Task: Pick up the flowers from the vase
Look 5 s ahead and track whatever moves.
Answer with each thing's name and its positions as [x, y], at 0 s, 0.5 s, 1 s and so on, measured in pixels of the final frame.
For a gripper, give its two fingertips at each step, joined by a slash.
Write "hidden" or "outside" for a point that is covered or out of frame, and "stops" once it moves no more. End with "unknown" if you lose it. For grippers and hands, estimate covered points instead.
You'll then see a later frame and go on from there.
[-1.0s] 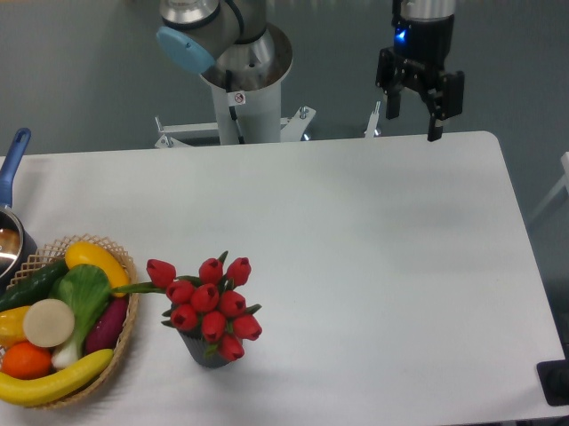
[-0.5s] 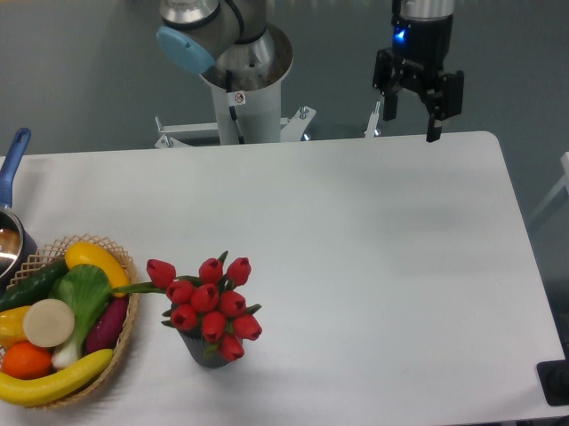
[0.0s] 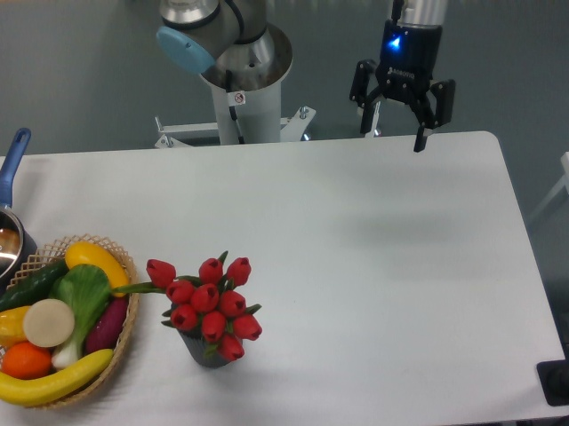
red tulip bouquet: [205, 307] [205, 307] [205, 307] [205, 307] [205, 307] [205, 307] [205, 307] [204, 306] [201, 305] [199, 304] [196, 298]
gripper: [417, 149]/[367, 132] [395, 169]/[341, 151] [347, 217]/[298, 191] [296, 262]/[253, 228] [263, 289]/[224, 248] [242, 307]/[206, 264] [232, 316]/[197, 271] [228, 323]/[195, 277] [220, 328]/[189, 284] [211, 322]/[192, 295] [205, 318]/[190, 296]

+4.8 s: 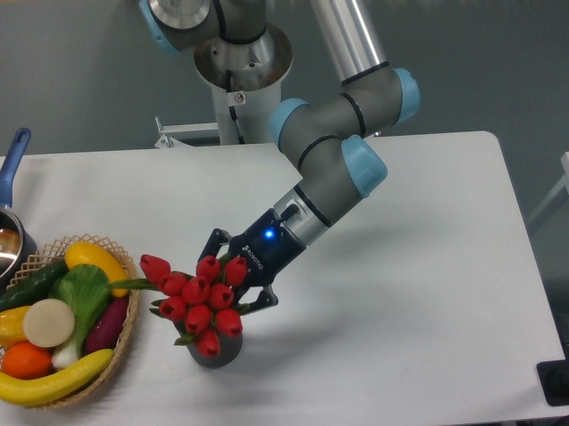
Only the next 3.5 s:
red tulip bouquet: [196, 302] [195, 292] [195, 277] [197, 258] [200, 233] [243, 208] [321, 186] [393, 176]
gripper: [206, 319]/[191, 296] [206, 309]/[189, 287] [206, 296]/[187, 273] [206, 283]/[185, 260] [206, 261]/[181, 237] [247, 237]/[222, 218] [314, 218]/[286, 201] [413, 209]/[384, 197]

